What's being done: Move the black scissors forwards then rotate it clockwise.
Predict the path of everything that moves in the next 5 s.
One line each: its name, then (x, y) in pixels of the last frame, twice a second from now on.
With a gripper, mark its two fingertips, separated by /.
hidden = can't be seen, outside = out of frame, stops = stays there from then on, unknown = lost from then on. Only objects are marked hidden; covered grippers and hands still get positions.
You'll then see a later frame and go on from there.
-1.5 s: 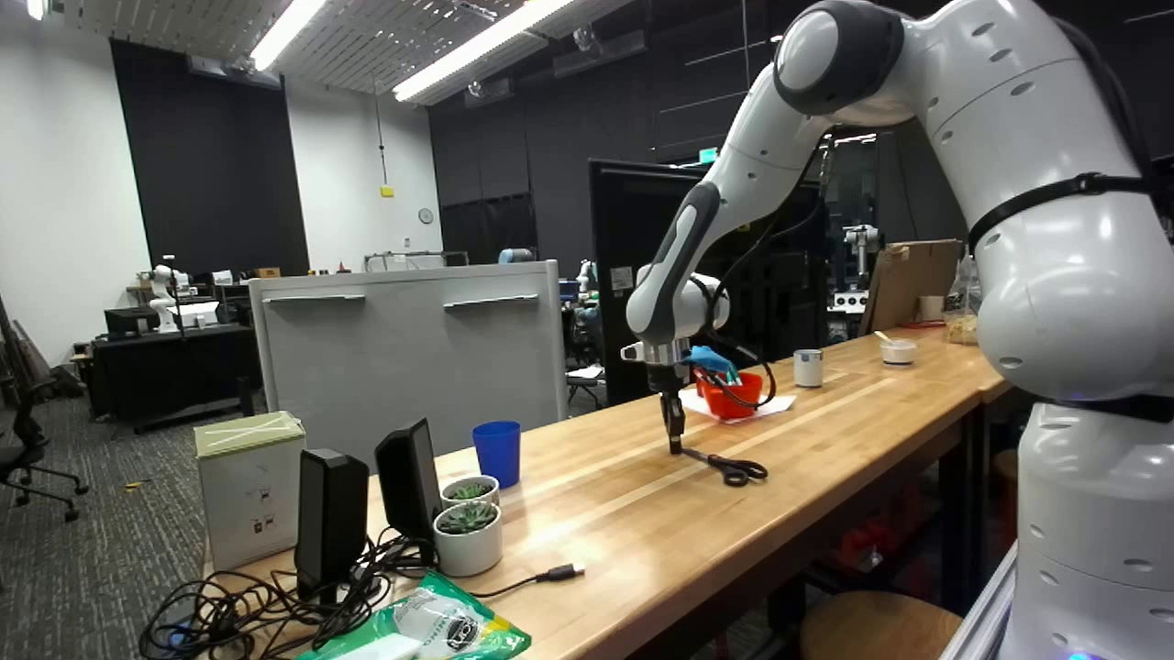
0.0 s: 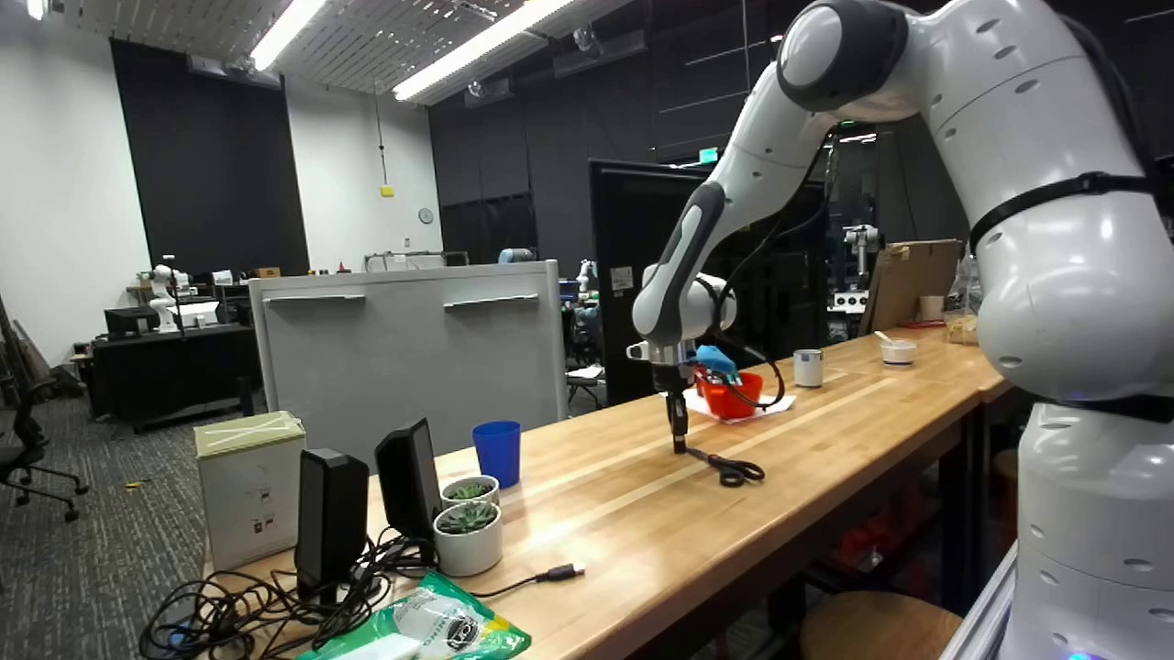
gripper: (680, 452)/(680, 452) (693, 451)/(693, 451) (708, 452)/(708, 452) (718, 454)/(719, 455) (721, 455)/(721, 455) (704, 436)/(704, 437) (683, 425)/(684, 428) (650, 417)/(658, 435) (666, 394)/(654, 420) (700, 379)/(669, 399) (708, 376)/(677, 396)

